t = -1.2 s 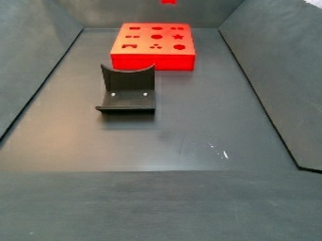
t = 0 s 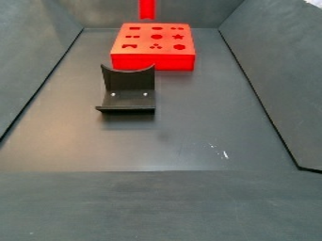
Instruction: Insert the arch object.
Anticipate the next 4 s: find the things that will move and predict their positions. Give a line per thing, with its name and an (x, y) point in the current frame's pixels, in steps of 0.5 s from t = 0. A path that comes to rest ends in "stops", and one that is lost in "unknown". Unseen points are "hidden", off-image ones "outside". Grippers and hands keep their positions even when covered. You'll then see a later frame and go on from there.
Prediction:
red arch peg: (147, 9) (135, 16) (125, 19) (124, 20) (125, 21) (126, 23) (129, 24) (130, 25) (131, 26)

